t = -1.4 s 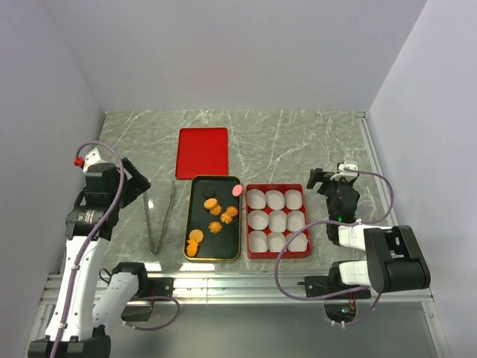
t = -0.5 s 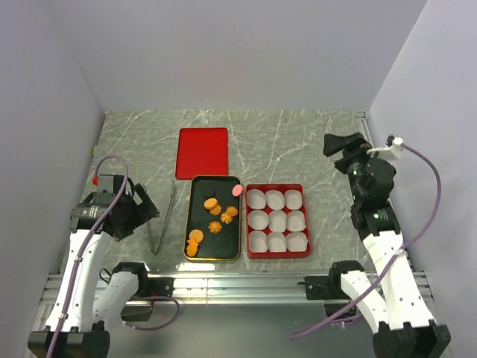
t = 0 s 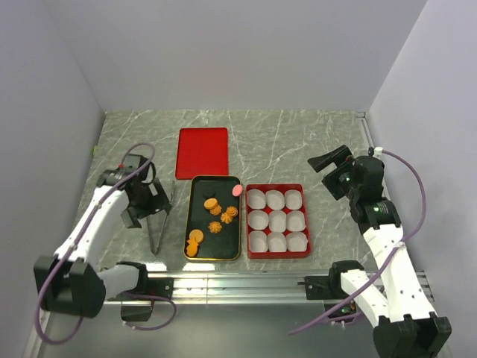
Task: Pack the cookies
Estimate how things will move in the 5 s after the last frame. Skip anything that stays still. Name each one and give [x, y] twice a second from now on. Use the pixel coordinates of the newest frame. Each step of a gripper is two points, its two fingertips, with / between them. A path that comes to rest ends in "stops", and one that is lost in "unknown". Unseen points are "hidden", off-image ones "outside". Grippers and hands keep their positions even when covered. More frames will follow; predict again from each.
metal tongs: [158, 216] [158, 216] [158, 216] [158, 216] [158, 210] [155, 185] [192, 187] [202, 190] [203, 195] [215, 196] [221, 197]
robot's left gripper: [141, 226]/[167, 213] [142, 226]/[168, 216] [147, 229]/[172, 221] [145, 223]/[169, 217] [150, 220]/[169, 215] [147, 191]/[165, 186] [185, 188]/[200, 187] [202, 190]/[216, 188] [204, 191]/[217, 190] [214, 192]/[225, 192] [211, 194]/[227, 193]
robot's right gripper: [311, 160]/[323, 179] [309, 173]/[323, 191] [303, 172]/[321, 188] [305, 170]/[325, 184] [305, 171]/[325, 184] [298, 160]/[316, 173] [249, 151]/[267, 161] [228, 161]/[247, 171] [213, 176]/[232, 186] [209, 184]/[224, 192] [210, 186]/[215, 189]

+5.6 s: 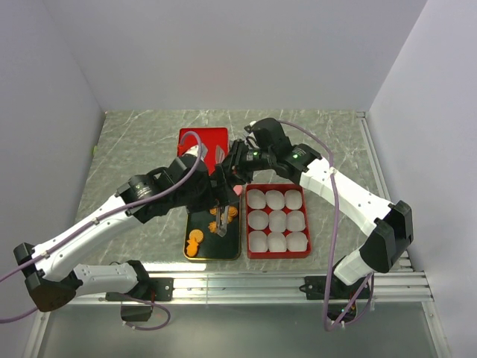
metal tongs: [221, 192] [220, 191] [220, 193] [214, 199] [202, 217] [204, 225] [202, 223] [203, 220] [205, 219] [209, 208] [223, 198]
round orange sandwich cookie: hidden [211, 204] [211, 204] [211, 204] [211, 204] hidden [211, 204] [211, 204] [212, 202] [217, 191] [233, 176]
robot's left gripper: [212, 205]/[238, 198] [222, 196]/[237, 191] [225, 194]/[236, 191] [217, 198]/[223, 197] [205, 221]/[209, 221] [202, 230]/[215, 230] [197, 227]/[211, 224] [197, 230]/[213, 228] [201, 231]/[212, 229] [207, 216]/[217, 215] [220, 203]/[231, 203]
robot's right gripper: [212, 177]/[216, 180] [210, 176]/[214, 180] [211, 178]/[216, 182] [220, 173]/[232, 183] [266, 180]/[280, 190] [275, 199]/[289, 207] [277, 198]/[292, 206] [277, 198]/[292, 206] [277, 198]/[292, 206] [278, 198]/[293, 205] [282, 190]/[297, 197]

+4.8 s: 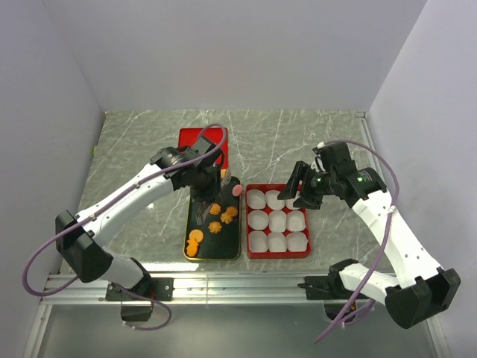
metal tongs: [213, 196] [237, 200] [247, 207] [249, 209] [248, 204] [217, 199] [197, 203] [199, 206] [202, 209] [202, 208] [208, 202]
round orange sandwich cookie: [223, 174] [249, 180] [257, 193] hidden [256, 202] stops
robot's left gripper: [211, 203]/[222, 202] [233, 207]/[244, 208] [241, 214]/[252, 215] [241, 216]/[254, 217] [241, 211]/[257, 212] [218, 193]/[234, 193] [189, 215]/[205, 213] [195, 216]/[210, 215] [195, 219]/[211, 219] [195, 219]/[208, 218] [201, 205]/[211, 205]
robot's right gripper: [279, 197]/[294, 204] [292, 190]/[308, 196] [297, 197]/[314, 203] [297, 198]/[314, 204] [296, 199]/[313, 204] [296, 199]/[313, 204] [290, 203]/[308, 208] [285, 205]/[303, 211] stops

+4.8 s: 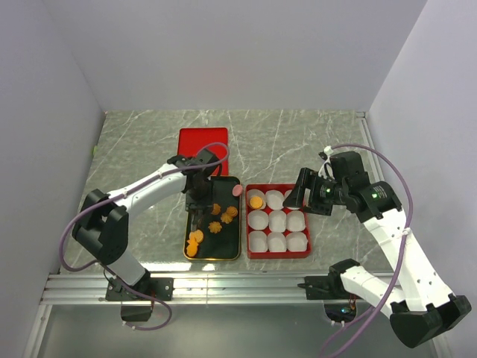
metal tongs: [202, 204] [218, 198] [234, 191] [240, 208] [246, 225] [250, 226] [234, 224] [204, 226] [206, 223] [206, 223] [209, 219]
round black sandwich cookie: hidden hidden [250, 171] hidden hidden hidden hidden [258, 223] stops
robot's left gripper: [198, 214]/[209, 214] [204, 191]/[215, 190] [229, 195]/[240, 195] [239, 226]/[250, 228] [242, 236]/[253, 238] [243, 234]/[257, 236] [234, 220]/[250, 222] [192, 237]/[208, 237] [198, 233]/[214, 233] [198, 230]/[213, 230] [201, 228]/[211, 229]

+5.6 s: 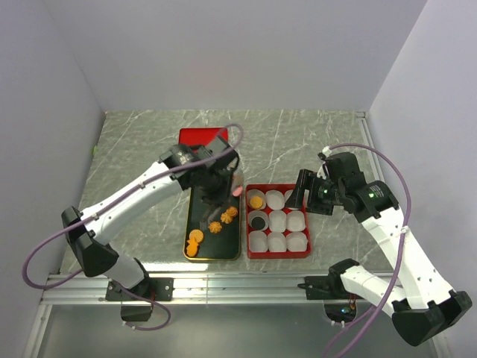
metal tongs: [222, 201] [244, 242] [243, 251] [242, 253] [240, 238] [209, 232] [210, 229] [215, 225] [218, 222] [233, 210] [251, 199]
orange swirl cookie: [236, 180] [264, 225] [260, 238] [257, 244] stops
orange swirl cookie: [232, 212] hidden hidden hidden hidden [232, 212] [232, 212] [232, 212] [232, 211] [250, 195] [269, 182]
robot's left gripper: [220, 207]/[230, 207] [241, 248]/[250, 251] [239, 256]/[250, 260] [235, 256]/[248, 261] [235, 246]/[250, 252] [199, 233]/[214, 235] [200, 233]/[216, 237] [204, 230]/[219, 236] [212, 226]/[220, 230] [210, 200]/[220, 202] [248, 206]/[257, 209]

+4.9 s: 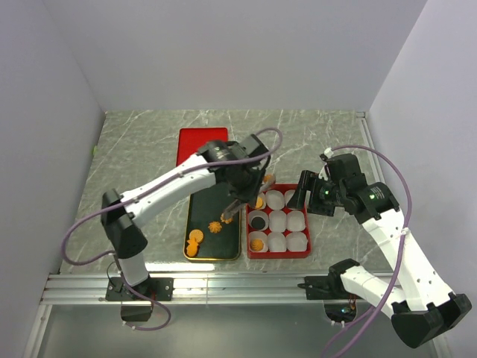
metal tongs: [249, 197] [260, 209] [258, 206] [239, 194] [205, 217] [197, 233] [198, 237] [200, 241] [213, 210] [214, 215] [212, 223]
orange swirl cookie: [268, 179] [277, 195] hidden [271, 203] stops
orange flower-shaped cookie: [215, 227] [215, 227] [215, 227] [215, 227] [215, 227] [215, 227] [215, 227] [215, 226] [232, 207] stops
robot's left gripper: [245, 202]/[255, 205] [255, 214]/[265, 217] [254, 213]/[266, 218] [236, 196]/[250, 199] [193, 228]/[207, 231] [190, 240]/[205, 243] [190, 244]/[205, 247] [194, 247]/[204, 250] [209, 218]/[219, 220] [208, 218]/[221, 222] [207, 228]/[220, 231]

